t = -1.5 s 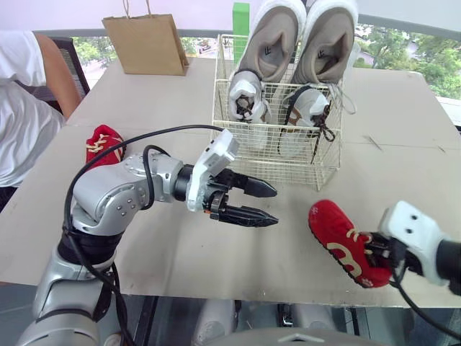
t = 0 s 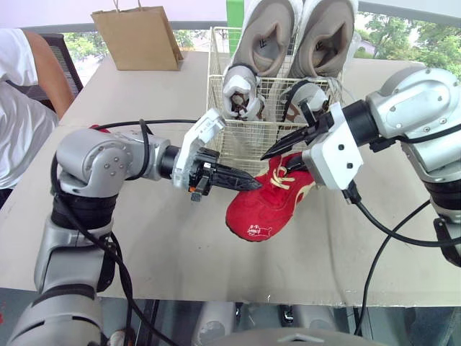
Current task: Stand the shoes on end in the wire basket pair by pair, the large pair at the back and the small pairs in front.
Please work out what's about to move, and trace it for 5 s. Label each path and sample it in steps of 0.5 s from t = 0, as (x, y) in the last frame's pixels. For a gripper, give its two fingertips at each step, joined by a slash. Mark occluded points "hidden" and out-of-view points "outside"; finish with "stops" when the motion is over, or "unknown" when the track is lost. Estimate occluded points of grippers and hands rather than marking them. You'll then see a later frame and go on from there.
small red shoe: (272, 196) (274, 193) (274, 164) (253, 94) (256, 93) (267, 97) (293, 95) (314, 89) (305, 130) (290, 144) (279, 146)
left gripper: (258, 182)/(262, 186) (259, 182)/(264, 186) (254, 160)/(258, 163) (230, 107)/(236, 109) (231, 106)/(236, 110) (240, 109)/(246, 115) (245, 129)/(254, 140) (228, 162)/(240, 181) (214, 181)/(226, 203) (206, 173)/(218, 193) (190, 172)/(204, 187)
right gripper: (260, 159)/(281, 169) (259, 142)/(284, 170) (316, 72)/(314, 130) (354, 101)/(336, 145) (348, 117)/(328, 153) (322, 125)/(305, 149) (300, 116)/(291, 127) (323, 110)/(315, 121) (330, 130)/(322, 149) (348, 139)/(328, 167) (312, 147)/(297, 192)

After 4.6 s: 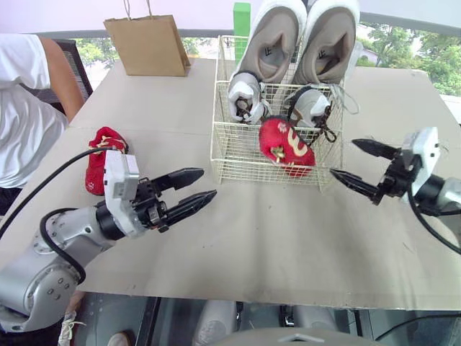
small red shoe: (287, 146) (277, 146) (277, 146) (286, 144) (296, 140) (303, 141) (304, 145) (301, 147) (307, 147) stops
small red shoe: (102, 161) (102, 161) (102, 161) (102, 161) (102, 161) (102, 161) (102, 161) (102, 161) (102, 161) (103, 159) (120, 126)
left gripper: (205, 171)/(217, 191) (187, 172)/(201, 186) (184, 174)/(200, 190) (204, 172)/(217, 192) (216, 171)/(227, 194) (218, 172)/(228, 195) (213, 171)/(224, 190) (196, 162)/(210, 175) (89, 172)/(113, 174) (93, 164)/(102, 166) (114, 132)/(118, 134)
right gripper: (352, 141)/(329, 170) (303, 149)/(290, 197) (278, 129)/(262, 164) (295, 127)/(286, 146) (313, 125)/(309, 135) (326, 131)/(321, 141) (333, 150)/(326, 166) (345, 174)/(335, 209) (299, 160)/(290, 215) (293, 155)/(282, 214) (306, 160)/(291, 215)

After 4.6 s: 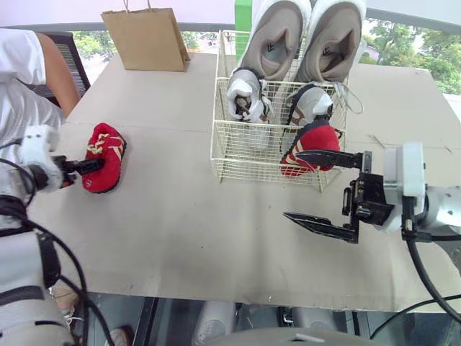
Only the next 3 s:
small red shoe: (104, 159) (124, 118) (170, 104) (232, 109) (254, 122) (242, 136) (259, 143)
left gripper: (101, 161)/(104, 164) (118, 124)/(122, 127) (157, 113)/(162, 118) (210, 118)/(218, 126) (230, 128)/(238, 138) (212, 137)/(232, 161) (220, 182)/(241, 205)
right gripper: (295, 155)/(283, 213) (309, 162)/(293, 216) (328, 159)/(309, 209) (352, 150)/(329, 194) (359, 149)/(335, 192) (352, 150)/(328, 194) (347, 180)/(329, 220)

